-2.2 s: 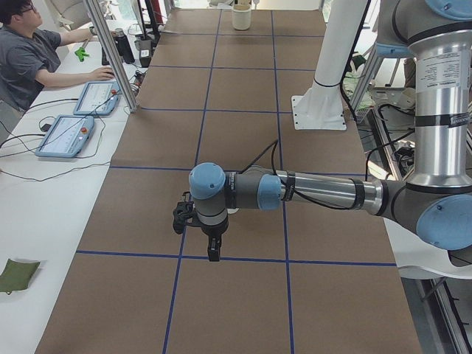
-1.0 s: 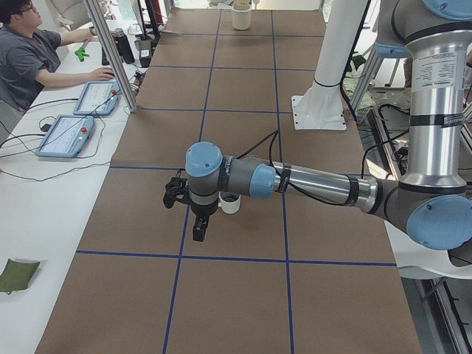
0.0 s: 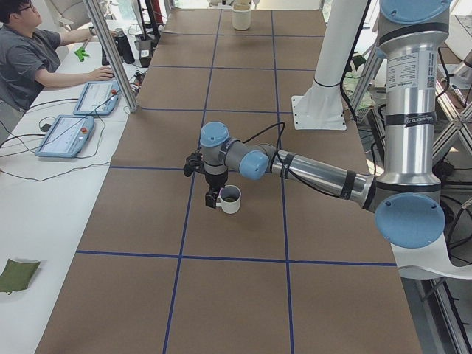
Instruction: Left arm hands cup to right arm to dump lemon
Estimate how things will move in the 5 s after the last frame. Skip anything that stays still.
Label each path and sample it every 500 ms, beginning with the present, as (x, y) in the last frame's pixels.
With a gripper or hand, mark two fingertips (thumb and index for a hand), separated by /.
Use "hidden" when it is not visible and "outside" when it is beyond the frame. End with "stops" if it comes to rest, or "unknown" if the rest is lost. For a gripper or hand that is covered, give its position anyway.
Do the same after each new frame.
white cup with handle: (230, 200) (230, 200) (230, 200) (229, 199) (227, 196) (220, 183) (200, 147) (191, 124) (191, 109) (192, 94) (193, 87)
hand on the left: (103, 32)/(109, 30) (74, 15)/(76, 12) (50, 5)/(48, 1) (35, 9)/(30, 2) (29, 11)/(23, 3) (30, 12)/(22, 4) (30, 12)/(23, 4) (30, 11)/(24, 3) (31, 9)/(24, 3) (31, 8)/(24, 2) (35, 4)/(30, 1)
hand on the right: (108, 69)/(115, 72) (88, 66)/(95, 68) (75, 64)/(82, 67) (77, 65)/(84, 69) stops
robot's left gripper: (212, 207)/(221, 188) (219, 207)/(227, 189) (218, 213)/(226, 196) (218, 213)/(224, 200) (223, 206)/(223, 204) (216, 190)/(217, 189) (196, 150)/(196, 149) (182, 120)/(182, 119) (183, 109)/(183, 108) (192, 98)/(192, 97) (193, 92)/(193, 91)
robot's right gripper: (224, 5)/outside (223, 5)/(220, 0) (223, 5)/(220, 0) (222, 5)/(219, 0) (221, 6)/(217, 0) (220, 7)/(216, 2) (211, 16)/(205, 10) (206, 45)/(201, 38) (212, 63)/(204, 55) (220, 76)/(212, 65) (222, 81)/(214, 68)

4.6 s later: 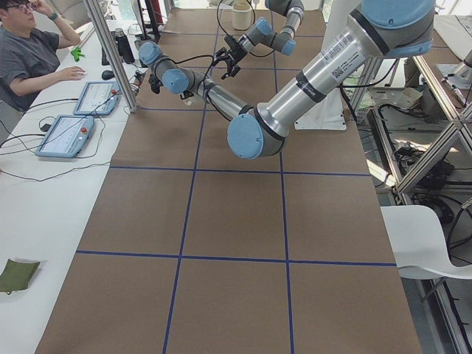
hand on the left: (31, 7)/(24, 2) (36, 3)/(32, 0) (32, 5)/(26, 1) (31, 7)/(23, 2) (29, 10)/(21, 4) (27, 13)/(19, 7) (24, 16)/(16, 10) (24, 17)/(16, 11) stops
robot's left gripper: (192, 96)/(192, 95) (194, 90)/(194, 90) (199, 88)/(199, 87) (197, 90)/(197, 89) (201, 88)/(201, 87) (206, 80)/(206, 79) (208, 78)/(208, 77) stops

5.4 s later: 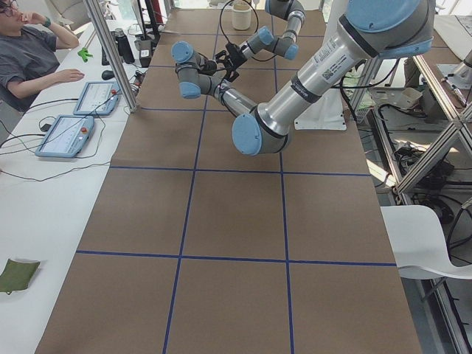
white cup with handle: hidden hidden hidden hidden hidden (199, 46) (208, 29) (216, 15) (222, 12) (230, 8) (239, 4)
hand on the left: (23, 21)/(15, 15) (23, 21)/(15, 15) (23, 21)/(15, 15) (23, 21)/(15, 15) (23, 21)/(15, 15) (23, 21)/(15, 15) (23, 21)/(15, 15) (23, 21)/(16, 15) (25, 21)/(19, 17) (35, 26)/(33, 26) (45, 30)/(48, 35)
robot's left gripper: (212, 78)/(212, 77) (212, 78)/(212, 78) (213, 78)/(213, 77) (214, 81)/(213, 73) (215, 85)/(212, 68) (210, 85)/(207, 67) (203, 87)/(200, 70) (181, 93)/(179, 75) (167, 101)/(168, 84) (170, 103)/(172, 86) (171, 103)/(173, 86)
robot's right gripper: (220, 82)/(212, 68) (220, 82)/(212, 68) (219, 82)/(212, 68) (218, 81)/(212, 69) (217, 79)/(210, 67) (206, 59)/(201, 46) (210, 35)/(208, 24) (222, 25)/(220, 18) (228, 19)/(226, 15) (239, 10)/(238, 11) (248, 2)/(248, 7)

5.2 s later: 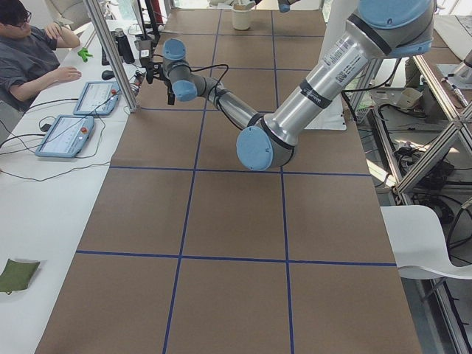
hand on the left: (49, 31)/(52, 38) (57, 58)/(58, 69) (61, 69)/(61, 80) stops
hand on the right: (74, 69)/(81, 73) (63, 60)/(69, 65) (62, 57)/(68, 62) (68, 57)/(73, 63) (69, 57)/(74, 62) (69, 57)/(74, 62) (69, 57)/(74, 62) (69, 57)/(74, 62) (71, 57)/(76, 61) (75, 54)/(80, 59) (79, 52)/(85, 56)
robot's right gripper: (250, 1)/(250, 7) outside/(250, 5) outside/(248, 3) outside outside outside outside outside outside outside outside

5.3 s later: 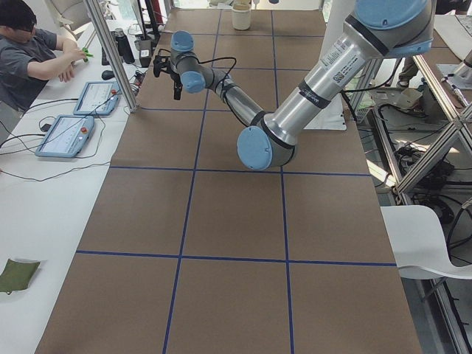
hand on the left: (62, 71)/(61, 81) (51, 58)/(50, 67) (40, 45)/(40, 53) (32, 33)/(31, 38) (34, 24)/(32, 25) (36, 16)/(32, 11) (36, 12)/(32, 5) (36, 11)/(32, 4) stops
hand on the right: (81, 51)/(87, 55) (73, 42)/(79, 44) (65, 33)/(71, 33) (56, 26)/(63, 25) (47, 27)/(53, 25) (37, 28)/(43, 25) (33, 28)/(39, 25) stops
robot's left gripper: (177, 99)/(179, 82) (179, 97)/(181, 81) (181, 97)/(182, 81) (185, 96)/(185, 79) (188, 94)/(187, 77) (192, 86)/(190, 68) (196, 80)/(194, 62) (200, 68)/(196, 50) (206, 64)/(201, 46) (208, 64)/(204, 46) (209, 65)/(205, 48)
robot's right gripper: outside outside outside outside (199, 4)/outside (195, 22)/(192, 9) (200, 44)/(197, 31) (206, 53)/(203, 39) (209, 59)/(206, 43) (209, 62)/(206, 47) (209, 63)/(206, 47)

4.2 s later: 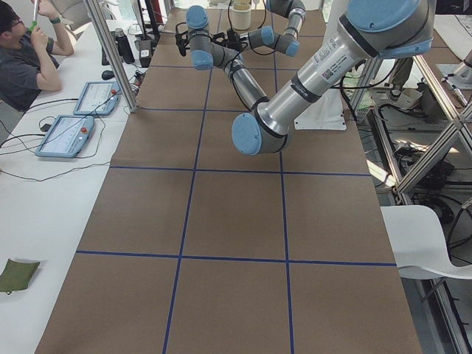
hand on the left: (36, 9)/(32, 1) (35, 9)/(31, 2) (35, 10)/(31, 3) (39, 13)/(34, 6) (39, 12)/(34, 5) (37, 10)/(32, 3) (34, 8)/(28, 2) (34, 8)/(29, 2) (34, 8)/(31, 2) (33, 11)/(29, 5) (30, 15)/(25, 8)
hand on the right: (32, 29)/(37, 26) (31, 29)/(36, 25) (35, 28)/(40, 25) (47, 29)/(52, 24) (44, 30)/(48, 25) (38, 31)/(42, 26) (35, 31)/(40, 26) (36, 30)/(42, 26) stops
robot's left gripper: (207, 64)/(202, 46) (209, 64)/(204, 47) (209, 65)/(205, 48) (211, 65)/(207, 50) (212, 64)/(210, 54) (212, 62)/(211, 57) (211, 60)/(211, 59) (207, 61)/(207, 60) (188, 62)/(187, 62) (167, 84)/(167, 84) (152, 113)/(152, 112)
robot's right gripper: (209, 61)/(206, 45) (209, 63)/(205, 47) (209, 63)/(206, 47) (209, 62)/(206, 47) (209, 62)/(206, 47) (210, 63)/(206, 47) (210, 63)/(207, 46) (211, 64)/(207, 46) (211, 64)/(208, 47) (207, 61)/(203, 45) (192, 46)/(188, 33)

